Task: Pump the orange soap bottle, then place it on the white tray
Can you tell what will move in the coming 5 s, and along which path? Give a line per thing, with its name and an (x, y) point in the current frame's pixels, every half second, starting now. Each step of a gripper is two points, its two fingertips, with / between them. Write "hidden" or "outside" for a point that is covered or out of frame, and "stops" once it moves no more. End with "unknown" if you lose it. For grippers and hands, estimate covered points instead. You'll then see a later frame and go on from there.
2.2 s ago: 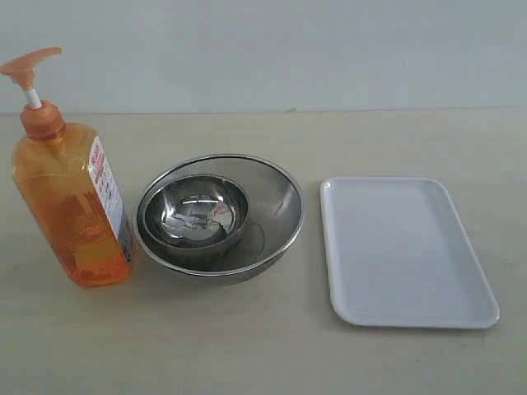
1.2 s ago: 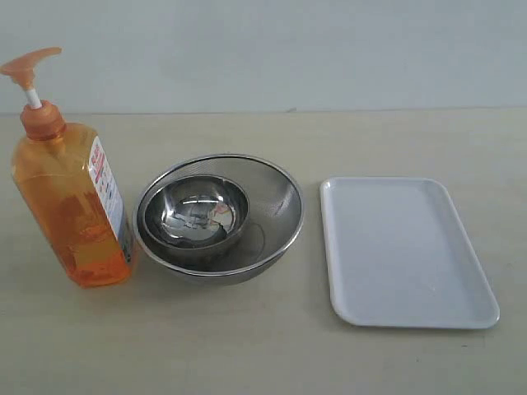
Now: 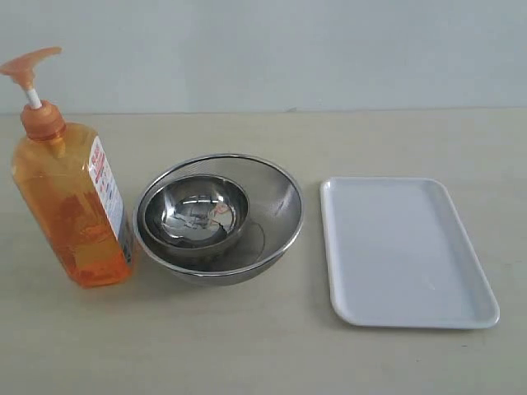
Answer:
robot's left gripper: outside outside outside outside outside outside outside outside/(2, 125) (12, 219)/(16, 219) (9, 215)/(15, 216) (24, 224)/(86, 235)

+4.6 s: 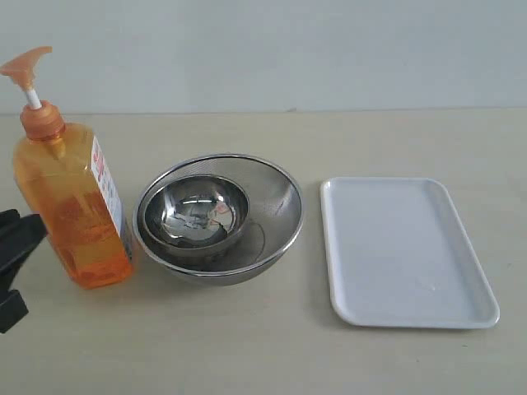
orange soap pump bottle: (71, 190) (71, 190) (87, 174) (95, 174) (103, 174) (106, 174) (103, 171) (99, 166) (100, 164) (99, 160) (95, 155)
steel mesh strainer bowl: (219, 217) (219, 217) (219, 217) (230, 216) (240, 215) (245, 214) stops
small steel bowl: (196, 216) (196, 216) (196, 216) (208, 213) (219, 210) (224, 209) stops
robot's left gripper: (18, 218)/(38, 223) (29, 217)/(92, 227) (57, 200)/(117, 200) (13, 171)/(81, 166) (66, 180)/(124, 181) (41, 172)/(103, 168) (6, 143)/(76, 140) outside/(24, 142) (23, 150)/(90, 148) (38, 163)/(104, 162) (17, 154)/(88, 154)

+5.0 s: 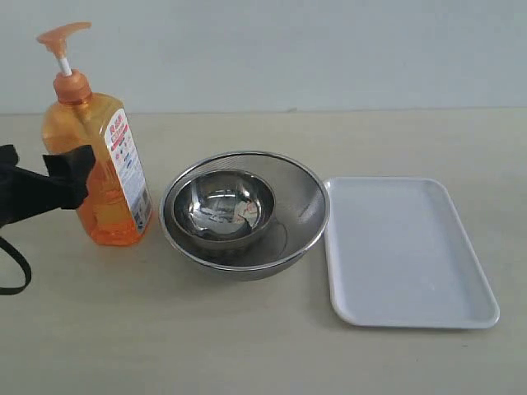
orange soap pump bottle: (95, 155) (95, 155) (95, 155) (95, 155) (95, 155) (95, 155) (94, 155) (94, 155) (89, 161) (76, 176) (75, 177)
robot's left gripper: (17, 154)/(88, 154) (33, 156)/(111, 156) (44, 146)/(121, 150) (61, 141)/(134, 143) (68, 138)/(140, 140) (67, 133)/(139, 134) (69, 133)/(128, 133) (72, 133)/(123, 134) (68, 137)/(120, 141) (51, 157)/(104, 159) (51, 159)/(104, 161)

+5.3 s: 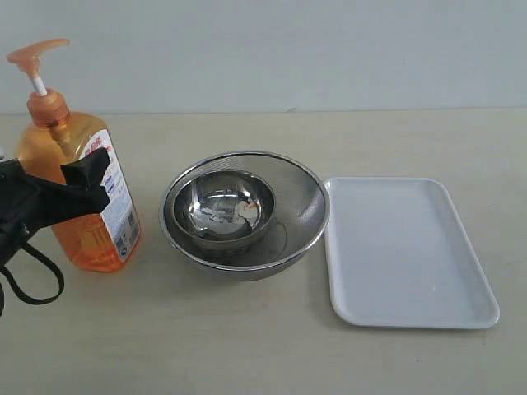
orange soap pump bottle: (75, 177) (75, 177) (76, 176) (76, 179) (81, 180) (87, 181) (92, 182) stops
robot's left gripper: (52, 159)/(104, 159) (54, 182)/(114, 178) (60, 176)/(112, 175) (57, 171)/(110, 177) (60, 169)/(113, 183) (74, 167)/(125, 189) stops
robot's right gripper: outside outside outside outside outside outside outside outside outside outside (281, 29)/(310, 8)

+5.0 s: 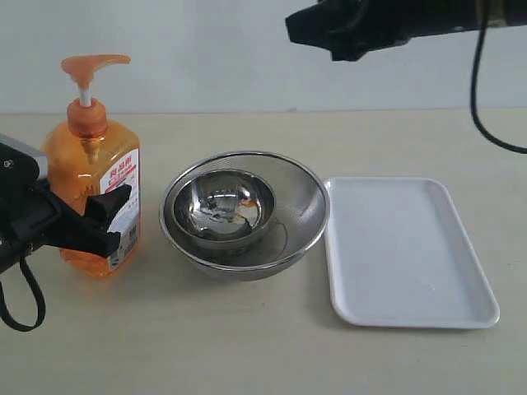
orange soap pump bottle: (91, 182) (91, 182) (93, 183) (93, 183) (93, 183) (93, 183) (93, 184) (94, 182) (98, 179) (103, 177) (107, 174)
robot's left gripper: (76, 167)/(126, 190) (76, 167)/(126, 191) (78, 167)/(128, 191) (78, 167)/(128, 191) (78, 167)/(128, 191) (78, 167)/(128, 191) (78, 167)/(128, 191) (77, 167)/(127, 191) (81, 161)/(130, 187) (86, 157)/(134, 185) (88, 153)/(135, 183)
robot's right gripper: (281, 29)/(310, 8) (234, 12)/outside (170, 41)/(186, 8) (123, 78)/(134, 40) (114, 100)/(122, 52) (108, 103)/(118, 57) (94, 113)/(105, 69) (129, 81)/(144, 46) outside (254, 26)/(254, 26) (270, 39)/(270, 39)

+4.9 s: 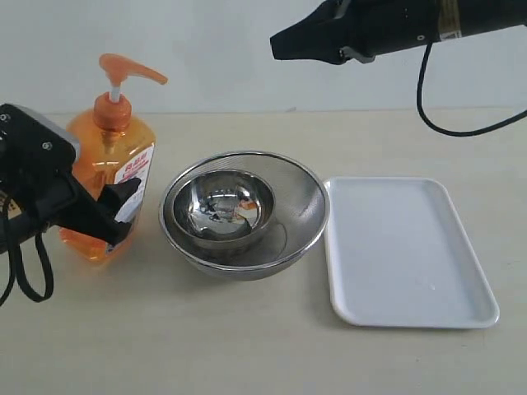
orange soap pump bottle: (106, 174) (113, 174) (121, 174) (121, 174) (120, 174) (117, 173) stops
robot's left gripper: (88, 153)/(135, 183) (103, 152)/(148, 184) stops
robot's right gripper: (269, 45)/(269, 45) (226, 27)/(226, 27) (145, 25)/(146, 25) (149, 31)/(149, 31) (142, 59)/(142, 59) (153, 51)/(153, 51) outside (112, 54)/(112, 54) (122, 52)/(122, 52) (125, 60)/(125, 60) (116, 72)/(116, 72)

